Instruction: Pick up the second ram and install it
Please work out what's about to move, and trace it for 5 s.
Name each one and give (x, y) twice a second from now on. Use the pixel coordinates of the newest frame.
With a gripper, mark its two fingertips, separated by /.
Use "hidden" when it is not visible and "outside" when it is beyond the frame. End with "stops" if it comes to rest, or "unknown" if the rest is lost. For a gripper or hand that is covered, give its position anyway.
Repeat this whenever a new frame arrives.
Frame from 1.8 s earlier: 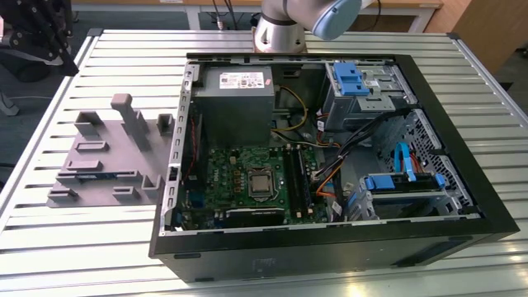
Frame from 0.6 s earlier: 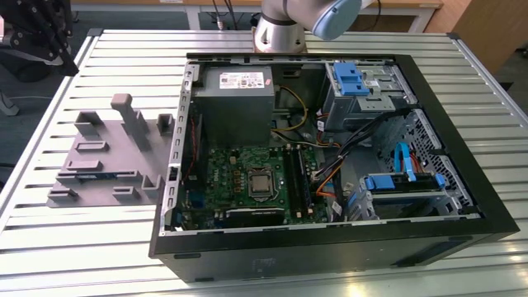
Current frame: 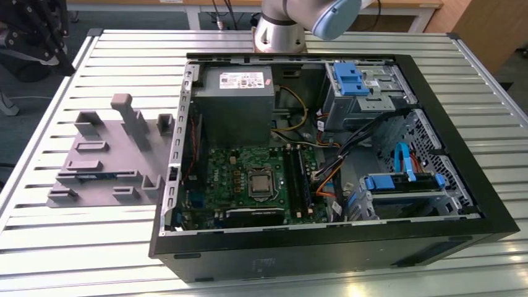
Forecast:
gripper: (69, 77)/(69, 77) (67, 78)/(67, 78) (66, 79)/(65, 80) (63, 81)/(63, 81) (60, 82)/(60, 83) (57, 84)/(57, 84) (54, 86)/(53, 86) (52, 88)/(52, 88) (53, 88)/(50, 93) (52, 90)/(47, 97) (52, 90)/(45, 101)

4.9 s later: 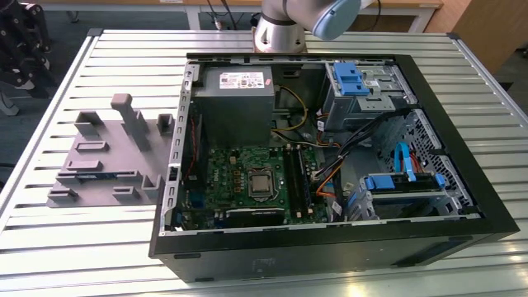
gripper: (52, 90)/(46, 99) (52, 91)/(45, 102) (52, 91)/(45, 102) (52, 91)/(45, 102) (52, 93)/(45, 104) (53, 97)/(45, 108) (54, 101)/(47, 112) (54, 107)/(47, 117) (55, 111)/(48, 122) (55, 114)/(49, 125) (57, 116)/(50, 127)

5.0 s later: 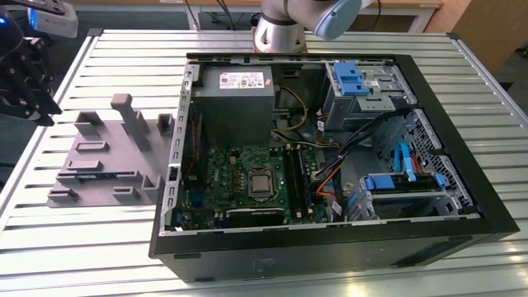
gripper: (57, 116)/(50, 127) (58, 119)/(52, 129) (58, 123)/(51, 134) (58, 126)/(52, 137) (59, 130)/(53, 141) (61, 133)/(55, 145) (62, 136)/(56, 147) (63, 139)/(57, 150) (66, 142)/(60, 153) (67, 144)/(61, 155) (68, 146)/(62, 157)

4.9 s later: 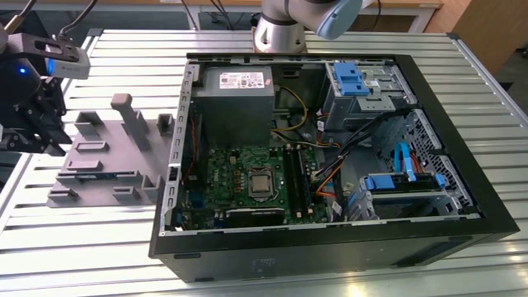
gripper: (68, 146)/(62, 157) (69, 147)/(63, 158) (71, 149)/(66, 160) (74, 152)/(68, 163) (75, 154)/(70, 164) (77, 155)/(71, 166) (78, 156)/(72, 167) (79, 158)/(74, 168) (81, 159)/(75, 170) stops

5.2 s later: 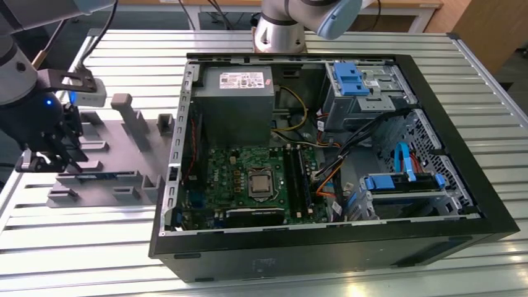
gripper: (84, 163)/(79, 173) (85, 164)/(80, 174) (86, 165)/(82, 176) (88, 167)/(83, 177) (88, 168)/(84, 178) (89, 168)/(84, 178) (89, 168)/(84, 178) (90, 168)/(86, 178) (91, 169)/(87, 179) stops

